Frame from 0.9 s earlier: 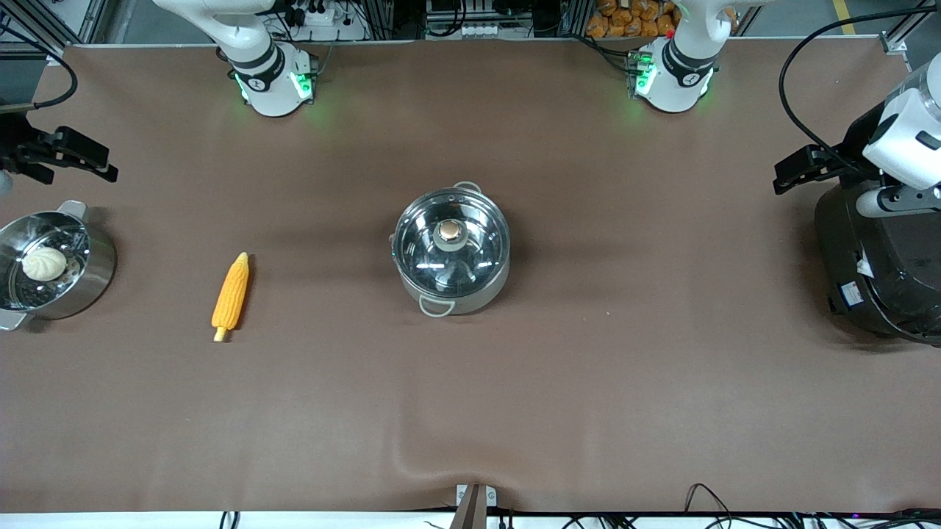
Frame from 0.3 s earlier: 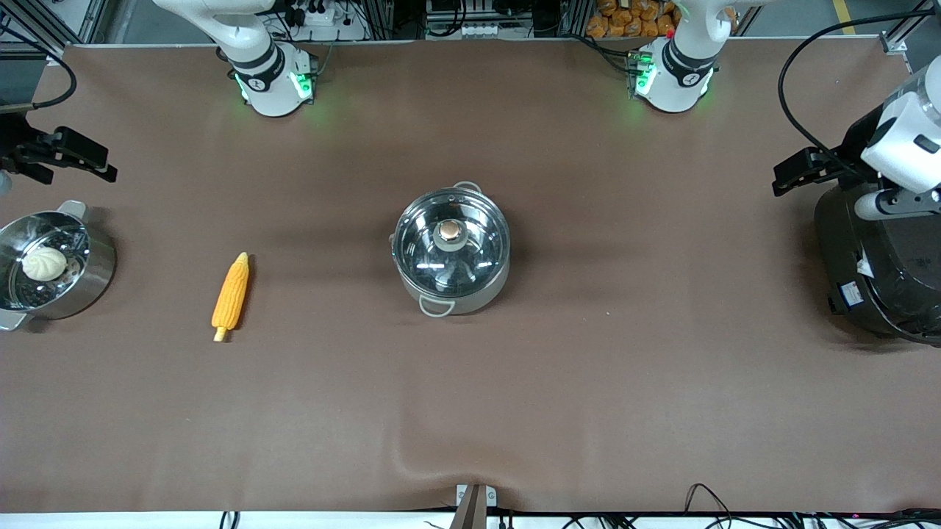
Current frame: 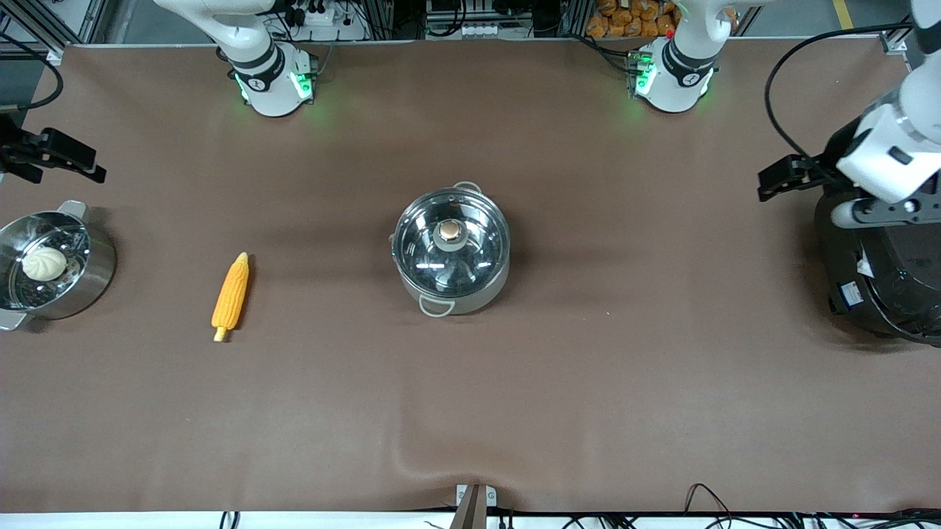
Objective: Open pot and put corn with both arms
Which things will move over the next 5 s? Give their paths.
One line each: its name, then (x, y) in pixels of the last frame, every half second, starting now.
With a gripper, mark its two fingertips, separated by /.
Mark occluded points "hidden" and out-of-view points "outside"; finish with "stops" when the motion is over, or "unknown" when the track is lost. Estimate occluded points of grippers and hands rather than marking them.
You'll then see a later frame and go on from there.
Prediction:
yellow corn cob: (231, 295) (231, 295) (231, 295) (231, 295) (231, 295) (231, 295) (231, 295) (230, 295) (227, 293) (241, 292) (305, 282)
glass pot lid with knob: (450, 241) (450, 241) (450, 241) (450, 241) (450, 241) (450, 241) (450, 241) (481, 244) (576, 255) (649, 270) (673, 285)
robot's left gripper: (761, 197)/(821, 194) (643, 209)/(700, 204) (499, 222)/(548, 212) (434, 227)/(477, 217) (431, 235)/(473, 226) (435, 236)/(470, 229) (436, 236)/(459, 231) (439, 235)/(462, 230) (524, 235)/(550, 227) (663, 270)/(690, 266) (666, 290)/(690, 288)
robot's right gripper: (42, 177)/(101, 177) (40, 187)/(99, 187) (76, 212)/(130, 213) (158, 262)/(203, 261) (194, 284)/(233, 287) (199, 291)/(236, 296) (204, 300)/(240, 304) (215, 305)/(237, 308) (218, 307)/(233, 309) (225, 306)/(241, 308) (295, 300)/(312, 303)

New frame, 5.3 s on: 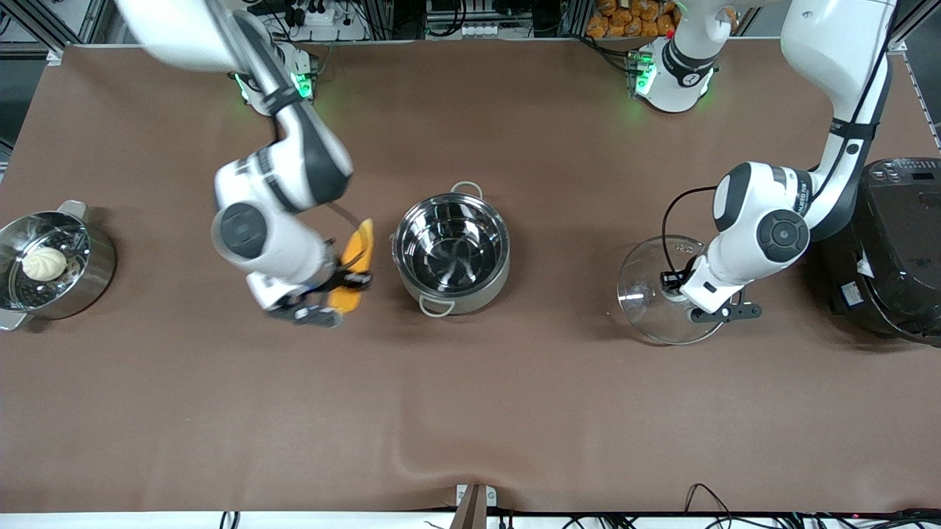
yellow corn cob: (351, 270) (399, 259) (441, 249) (447, 247) stops
robot's left gripper: (667, 289)/(689, 287) (670, 285)/(691, 282) (670, 282)/(691, 280) (674, 293)/(708, 290) (768, 277)/(823, 268) (796, 228)/(857, 218) (815, 190)/(881, 178) (800, 192)/(862, 181) (806, 194)/(867, 183) stops
robot's right gripper: (343, 284)/(360, 287) (415, 247)/(433, 246) (427, 257)/(445, 257) (435, 253)/(453, 253) (435, 252)/(454, 252) (424, 249)/(465, 251) (376, 279)/(420, 283) (246, 304)/(293, 302) (125, 288)/(175, 284) (46, 219)/(106, 218) (35, 184)/(98, 182)

